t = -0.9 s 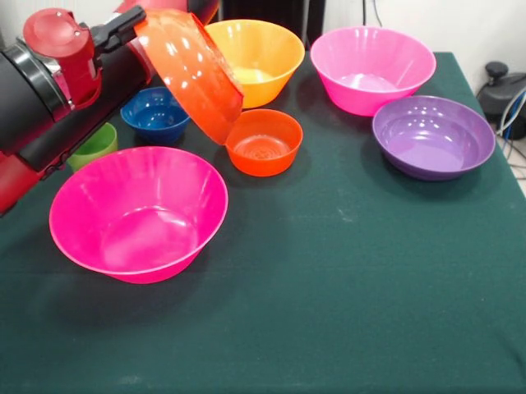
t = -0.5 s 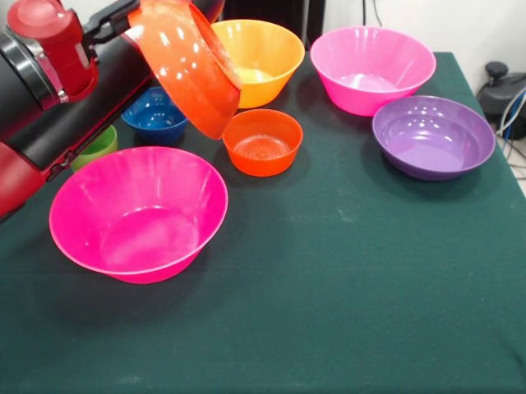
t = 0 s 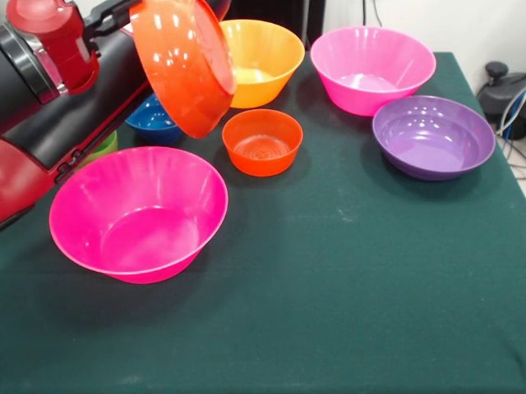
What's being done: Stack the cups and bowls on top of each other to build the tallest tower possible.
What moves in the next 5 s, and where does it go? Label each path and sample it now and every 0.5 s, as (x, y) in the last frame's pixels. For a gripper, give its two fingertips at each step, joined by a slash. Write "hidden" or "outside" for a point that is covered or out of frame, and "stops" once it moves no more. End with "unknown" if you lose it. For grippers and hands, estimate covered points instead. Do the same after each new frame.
large orange bowl: (183, 62) (183, 66) (183, 72) (184, 78) (184, 84) (181, 90) (185, 104) (188, 155) (187, 187) (185, 189) (183, 187)
large magenta bowl: (139, 213) (139, 213) (139, 213) (139, 213) (139, 213) (140, 213) (140, 213) (148, 207) (155, 204) (157, 207) (158, 208)
gripper: outside (148, 3)/(148, 3) (155, 23)/(155, 23) (158, 35)/(158, 35) (155, 42)/(155, 42) (146, 49)/(146, 49) (153, 66)/(153, 66) (164, 114)/(164, 114) (163, 151)/(163, 151) (160, 150)/(160, 150) (156, 143)/(156, 143)

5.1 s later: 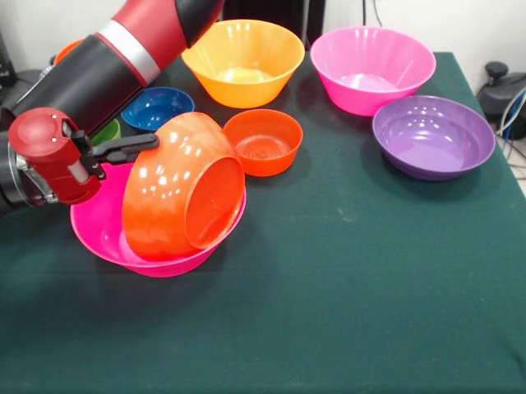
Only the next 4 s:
large orange bowl: (182, 187) (181, 183) (169, 178) (159, 185) (150, 184) (145, 182) (143, 181) (148, 190) (151, 195)
green cup: (96, 142) (97, 141) (101, 136) (107, 133) stops
gripper: (159, 149)/(159, 149) (153, 136)/(153, 136) (144, 128)/(144, 128) (130, 137)/(130, 137) (117, 138)/(117, 138) (107, 131)/(107, 131) (102, 129)/(102, 129) (101, 127)/(101, 127) (88, 106)/(107, 131)

